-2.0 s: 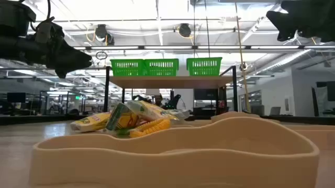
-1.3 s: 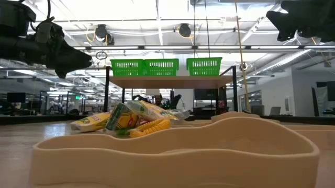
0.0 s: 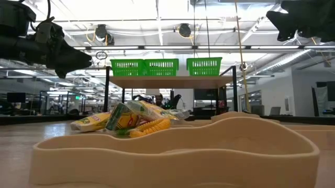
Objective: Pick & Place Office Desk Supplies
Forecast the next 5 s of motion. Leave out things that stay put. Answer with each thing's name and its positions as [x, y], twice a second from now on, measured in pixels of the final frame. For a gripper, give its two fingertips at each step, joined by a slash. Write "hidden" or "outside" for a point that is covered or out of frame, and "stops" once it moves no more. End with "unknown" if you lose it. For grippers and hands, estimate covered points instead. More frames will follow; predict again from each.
robot's right gripper: [279, 21]/[265, 28] [279, 21]/[265, 27] [279, 21]/[265, 27] [279, 18]/[266, 25] outside/[269, 8] [234, 37]/[235, 48] [231, 112]/[229, 109] [230, 131]/[227, 128] [218, 113]/[217, 114] [223, 120]/[221, 120] [227, 130]/[225, 128]

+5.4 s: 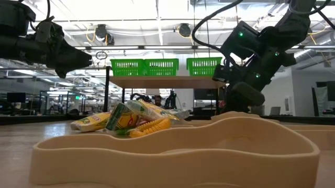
tan rubber band: [216, 121] [209, 98] [202, 74] [195, 51] [197, 54] [199, 57] [200, 60] [201, 62] [203, 65] [205, 68] [205, 69]
robot's right gripper: [222, 125]/[222, 125] [191, 37]/[191, 37] [201, 27]/[201, 27] [196, 51]/[196, 51] [199, 55]/[200, 56] [198, 55]/[201, 56] [204, 55]/[208, 54] [206, 59]/[210, 58] [204, 61]/[212, 59] [204, 51]/[212, 50] [216, 43]/[215, 47]

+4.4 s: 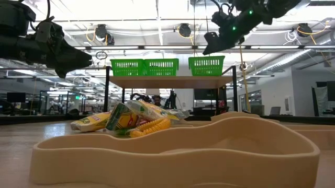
tan rubber band: [244, 120] [244, 120] [244, 120] [244, 120] [244, 120] [244, 120] [245, 119] [245, 119] [245, 103] [200, 24] [202, 38]
robot's right gripper: [205, 53]/[213, 52] [211, 35]/[210, 41] [223, 56]/[224, 56] [213, 57]/[214, 57] [216, 34]/[214, 39] [257, 95]/[240, 95] [266, 125]/[244, 121] [257, 119]/[249, 118] [248, 97]/[248, 97] [200, 13]/[200, 13] [196, 22]/[196, 22]

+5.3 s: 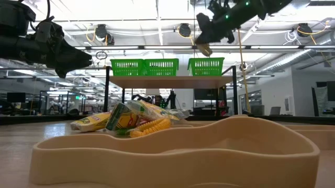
tan rubber band: [203, 46] [205, 53] [204, 56] [205, 65] stops
robot's right gripper: [197, 43]/[197, 43] [202, 50]/[202, 51] [205, 57]/[205, 57] [203, 56]/[206, 57] [188, 32]/[191, 35] outside outside outside [313, 89]/[281, 96] outside/[304, 145] [314, 143]/[291, 131]

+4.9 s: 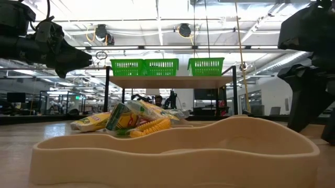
tan rubber band: [304, 132] [300, 128] [297, 125] [293, 113] [247, 41] [225, 26] [217, 38] [208, 50] [206, 54] [205, 56] [206, 61]
robot's right gripper: [315, 143]/[291, 131] [288, 127]/[274, 118] [291, 134]/[278, 127] [291, 125]/[290, 124] [223, 13]/[223, 13] [187, 5]/[187, 5] [199, 37]/[200, 37] [202, 49]/[203, 49] [206, 51]/[207, 51] [207, 53]/[213, 54] [206, 53]/[214, 54]

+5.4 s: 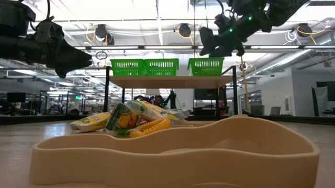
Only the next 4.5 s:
tan rubber band: hidden hidden hidden hidden hidden hidden hidden [330, 169] [267, 110] [203, 51]
robot's right gripper: [202, 54]/[209, 57] [196, 24]/[199, 31] outside outside outside outside outside outside [253, 56]/[253, 56] [197, 11]/[197, 11]

